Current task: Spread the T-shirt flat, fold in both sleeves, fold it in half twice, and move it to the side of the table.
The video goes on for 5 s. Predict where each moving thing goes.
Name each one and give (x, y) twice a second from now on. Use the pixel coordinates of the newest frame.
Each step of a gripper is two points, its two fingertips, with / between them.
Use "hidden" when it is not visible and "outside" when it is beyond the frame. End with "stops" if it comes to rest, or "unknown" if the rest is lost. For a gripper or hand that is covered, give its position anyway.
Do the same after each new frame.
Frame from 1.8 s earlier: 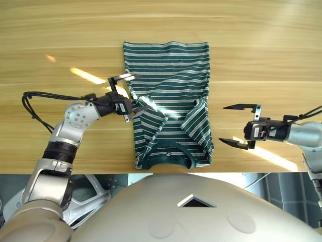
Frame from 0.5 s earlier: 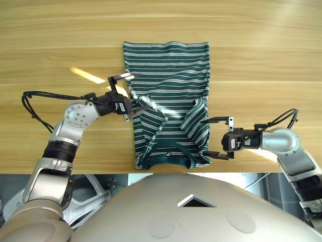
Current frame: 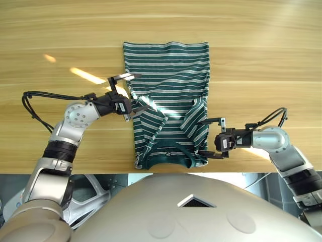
left gripper: (142, 75)/(150, 105) (140, 75)/(148, 105) (139, 65)/(150, 101) (136, 118)/(135, 149) (142, 137)/(137, 165) (148, 150)/(144, 172) (149, 157)/(146, 172) (149, 160)/(147, 170) (150, 161)/(149, 166) (147, 157)/(147, 160) (143, 151)/(142, 154)
right gripper: (197, 124)/(197, 152) (206, 124)/(207, 153) (210, 107)/(206, 140) (229, 117)/(228, 147) (220, 135)/(222, 161) (215, 147)/(216, 163) (212, 153)/(213, 158) (210, 154)/(210, 156) (208, 153)/(209, 156) (214, 153)/(214, 155) (223, 152)/(223, 154)

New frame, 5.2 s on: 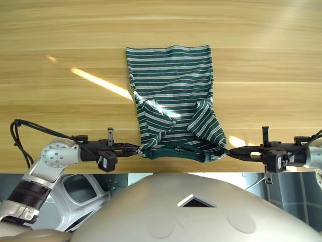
green striped T-shirt: (175, 104) (175, 99) (174, 90) (172, 82) (171, 80) (171, 79) (171, 79) (168, 81) (165, 84) (164, 85) (161, 96)
left gripper: (141, 148)/(140, 152) (134, 125)/(134, 129) (132, 84)/(133, 88) (137, 50)/(138, 53) (132, 49)/(135, 51) (111, 27)/(121, 27) (90, 6)/(107, 2) (85, 11)/(103, 9) (80, 16)/(98, 15) (85, 23)/(104, 26) (93, 30)/(114, 41)
right gripper: (226, 151)/(227, 154) (232, 116)/(232, 119) (230, 77)/(230, 81) (216, 54)/(216, 57) (211, 53)/(207, 59) (220, 42)/(206, 53) (229, 31)/(206, 47) (210, 52)/(194, 77) (192, 74)/(182, 106) (197, 49)/(183, 81) (193, 60)/(183, 90)

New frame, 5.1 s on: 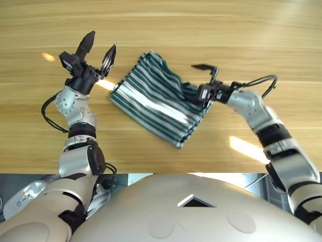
green striped T-shirt: (160, 99) (153, 109) (149, 100) (157, 77) (157, 86) (159, 91) (162, 90) (163, 89) (164, 89) (166, 111) (172, 115)
left gripper: (95, 31)/(115, 44) (97, 33)/(117, 47) (96, 30)/(117, 43) (99, 33)/(119, 46) (104, 35)/(124, 49) (105, 36)/(125, 50) (113, 36)/(132, 51) (118, 36)/(137, 51) (119, 37)/(138, 52) (119, 36)/(138, 52) (127, 51)/(142, 71)
right gripper: (191, 66)/(183, 96) (172, 79)/(170, 112) (158, 72)/(154, 103) (178, 56)/(161, 79) (181, 62)/(160, 83) (184, 26)/(160, 60) (181, 31)/(174, 61) (193, 32)/(182, 65) (193, 52)/(184, 84) (185, 91)/(183, 120) (196, 89)/(192, 119)

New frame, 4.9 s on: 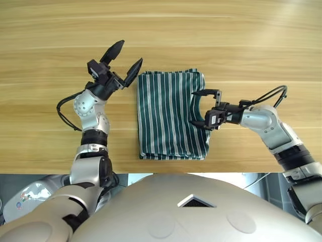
left gripper: (124, 40)/(142, 57) (137, 96)/(139, 124) (138, 137)/(133, 158) (148, 140)/(142, 158) (149, 149)/(146, 158) (150, 150)/(148, 156) (152, 154)/(151, 157) (148, 152)/(146, 160) (143, 142)/(140, 160) (153, 145)/(148, 166) (148, 146)/(146, 155)
right gripper: (192, 93)/(189, 122) (212, 71)/(202, 109) (207, 125)/(209, 156) (197, 135)/(201, 162) (198, 140)/(201, 156) (201, 145)/(202, 152) (204, 146)/(206, 152) stops

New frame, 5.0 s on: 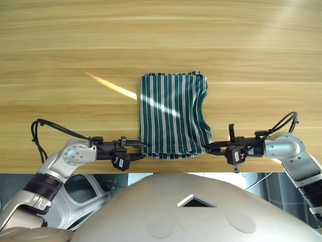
green striped T-shirt: (175, 116) (175, 123) (175, 130) (176, 120) (177, 110) (177, 101) (178, 94) (172, 79) (171, 78) (171, 76) (174, 75)
left gripper: (148, 146)/(146, 155) (145, 152)/(143, 158) (141, 157)/(140, 161) (143, 129)/(142, 134) (145, 100)/(144, 106) (148, 79)/(148, 87) (151, 69)/(155, 79) (139, 51)/(149, 60) (152, 53)/(157, 58) (162, 57)/(164, 60) (164, 71)/(164, 74)
right gripper: (203, 147)/(206, 152) (207, 155)/(209, 161) (210, 164)/(212, 170) (212, 140)/(214, 146) (213, 117)/(215, 122) (215, 96)/(215, 103) (215, 82)/(211, 92) (226, 67)/(214, 77) (196, 49)/(185, 64) (174, 36)/(163, 56) (179, 46)/(166, 71)

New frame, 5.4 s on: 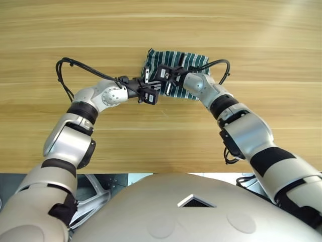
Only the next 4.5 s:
green striped T-shirt: (176, 74) (231, 79) (275, 83) stops
left gripper: (165, 83)/(165, 86) (156, 82)/(156, 84) (148, 81)/(149, 83) (146, 80)/(147, 82) (146, 80)/(146, 82) (146, 80)/(146, 82) (130, 71)/(132, 72) (111, 60)/(113, 61) (94, 58)/(96, 58) (90, 56)/(92, 57)
right gripper: (183, 53)/(169, 83) (235, 62)/(228, 78) (278, 67)/(275, 71) (282, 54)/(279, 57) (284, 61)/(281, 63) (295, 66)/(292, 68) (250, 58)/(247, 60) (189, 48)/(187, 49) (212, 48)/(210, 49) (216, 49)/(214, 49)

